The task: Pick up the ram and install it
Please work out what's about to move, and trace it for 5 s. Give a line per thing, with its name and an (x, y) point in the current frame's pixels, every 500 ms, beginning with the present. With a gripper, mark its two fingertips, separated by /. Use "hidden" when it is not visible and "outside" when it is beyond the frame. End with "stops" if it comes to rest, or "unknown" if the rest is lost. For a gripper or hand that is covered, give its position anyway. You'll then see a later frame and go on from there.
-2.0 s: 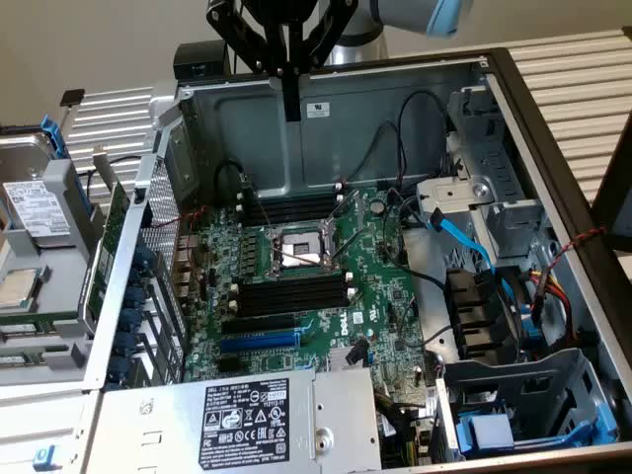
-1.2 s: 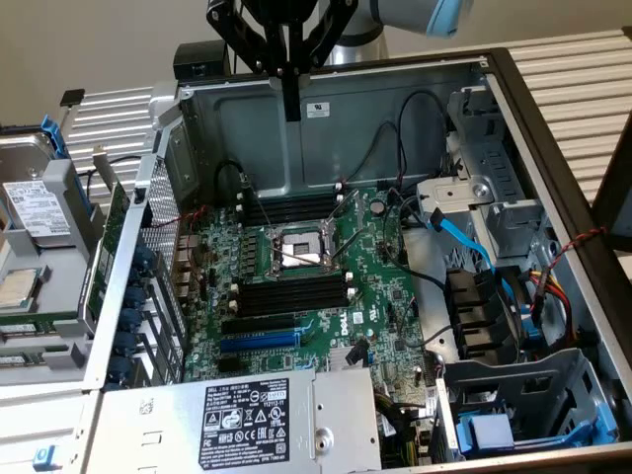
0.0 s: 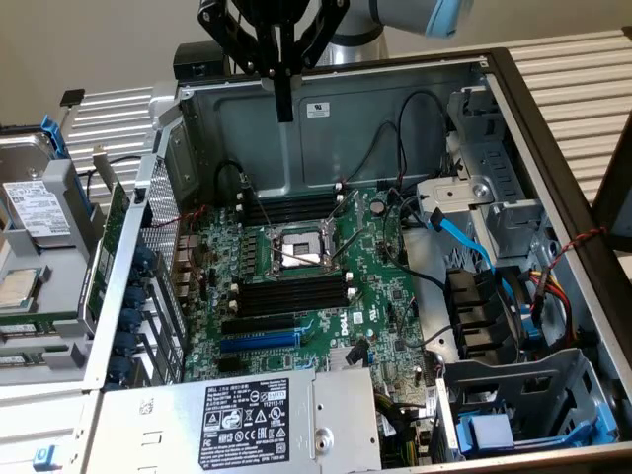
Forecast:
black two-finger gripper: (281, 122)/(289, 121) (267, 124)/(275, 123) (250, 126)/(258, 125) (231, 128)/(239, 127) (212, 132)/(220, 131) (190, 135)/(198, 134) (166, 137)/(174, 136) (142, 141)/(149, 140) (117, 144)/(125, 143) (93, 148)/(101, 147) (79, 150)/(87, 149)

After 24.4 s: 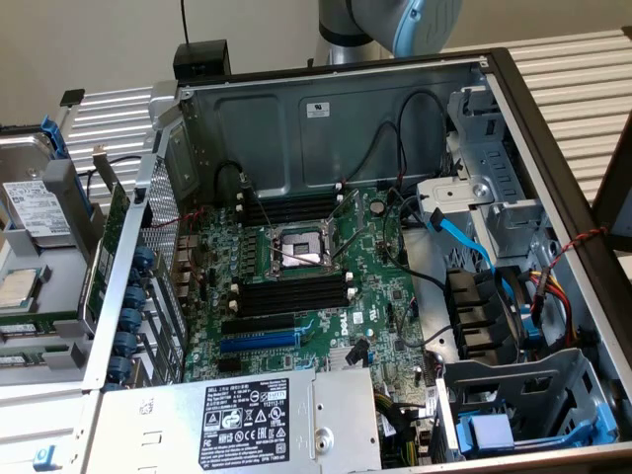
black two-finger gripper: outside outside outside outside outside outside outside (1, 337)/(14, 300) (3, 341)/(16, 304) (7, 347)/(19, 310) (11, 354)/(23, 317)

